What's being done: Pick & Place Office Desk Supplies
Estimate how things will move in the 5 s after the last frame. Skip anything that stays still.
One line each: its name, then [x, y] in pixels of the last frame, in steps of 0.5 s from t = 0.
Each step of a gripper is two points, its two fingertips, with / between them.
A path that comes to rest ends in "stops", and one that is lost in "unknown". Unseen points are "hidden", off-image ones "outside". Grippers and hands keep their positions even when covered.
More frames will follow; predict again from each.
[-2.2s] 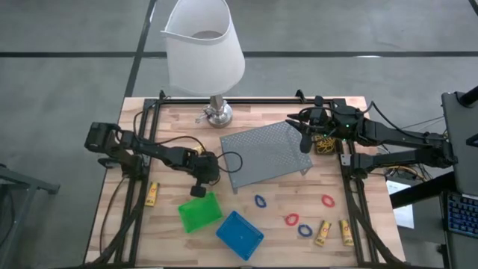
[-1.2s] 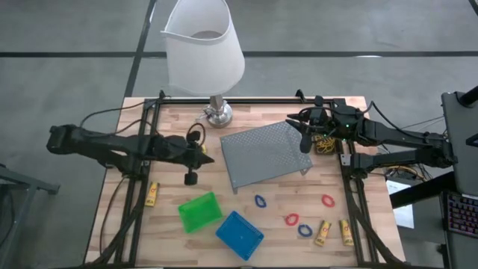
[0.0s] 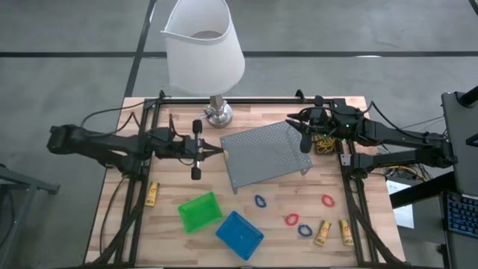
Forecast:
yellow rubber band: [226, 155] [232, 158] [239, 160] [246, 163] [245, 163] [245, 162] [246, 162] [245, 162] [244, 160] [245, 163] [245, 164]
robot's left gripper: [225, 150]/[225, 151] [239, 154]/[239, 154] stops
robot's right gripper: [285, 120]/[287, 116] [282, 119]/[283, 115] [269, 148]/[268, 144] [263, 154]/[261, 143] [254, 157]/[252, 145] [251, 163]/[246, 151] [250, 170]/[244, 159] [247, 172]/[242, 160] [243, 170]/[239, 160] [242, 167]/[240, 163] [241, 165]/[241, 165]

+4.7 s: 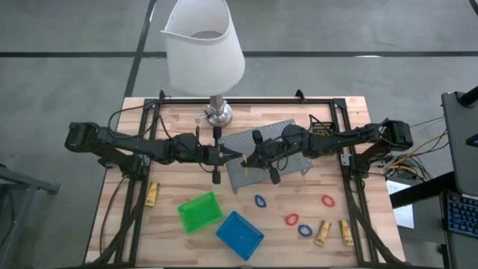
yellow rubber band: [245, 164] [245, 164] [245, 164] [246, 165] [254, 161] hidden hidden hidden hidden hidden hidden
robot's right gripper: [241, 165]/[241, 164] [241, 165]/[241, 165] [241, 165]/[241, 165] [241, 165]/[241, 165] [245, 164]/[245, 164] [276, 143]/[276, 143] [315, 128]/[315, 127] [332, 133]/[333, 133] [334, 135]/[334, 135] [326, 141]/[326, 141] [324, 142]/[325, 142]

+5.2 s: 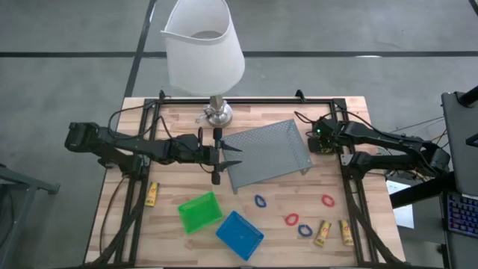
robot's right gripper: [324, 141]/[324, 141] [323, 142]/[323, 142] [323, 142]/[323, 142] [322, 142]/[323, 142] [322, 142]/[322, 142] [322, 142]/[322, 141] [320, 140]/[320, 140] [317, 141]/[322, 139] [316, 138]/[323, 136] [316, 119]/[323, 118] [307, 121]/[313, 117]

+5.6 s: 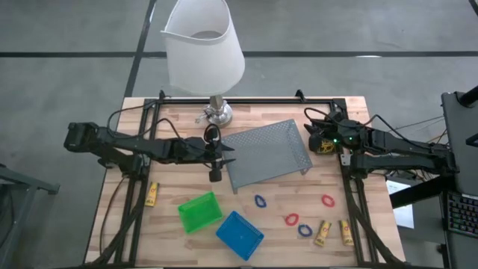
robot's right gripper: [304, 125]/[309, 121] [304, 125]/[309, 121] [304, 125]/[309, 121] [296, 132]/[301, 128] [277, 158]/[281, 152] [275, 159]/[280, 152] [279, 156]/[284, 151] [284, 189]/[288, 184] [290, 198]/[296, 195] [302, 211]/[309, 210] [316, 219]/[322, 219]

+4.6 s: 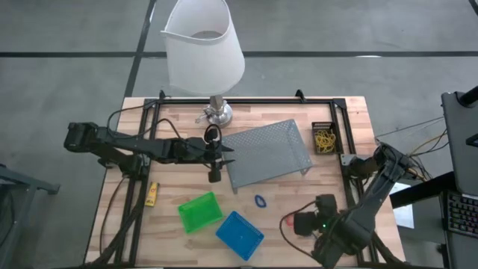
robot's right gripper: [308, 215]/[314, 215] [315, 219]/[322, 219] [320, 231]/[325, 232] [323, 238]/[328, 237] [327, 234]/[331, 235] [316, 236]/[319, 232] [323, 232]/[327, 230] [324, 234]/[331, 234] [321, 231]/[330, 230] [319, 229]/[328, 229] [319, 236]/[329, 237]

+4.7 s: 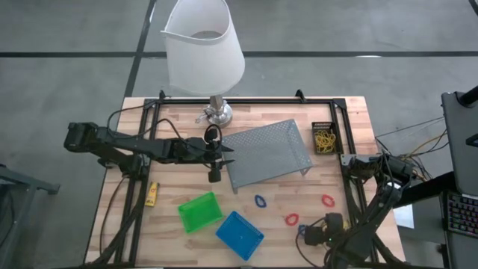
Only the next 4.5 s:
yellow glue stick: [323, 232] [323, 232] [323, 232] [322, 232] [322, 232] [323, 232] [319, 225] [305, 216] [289, 208] [270, 210]
robot's right gripper: [317, 233]/[327, 233] [319, 235]/[329, 237] [319, 232]/[328, 237] [319, 230]/[328, 235] [319, 232]/[327, 235] [321, 233]/[324, 234] [320, 225]/[324, 225] [301, 216]/[304, 213] [284, 207]/[287, 204] [266, 210]/[268, 206]

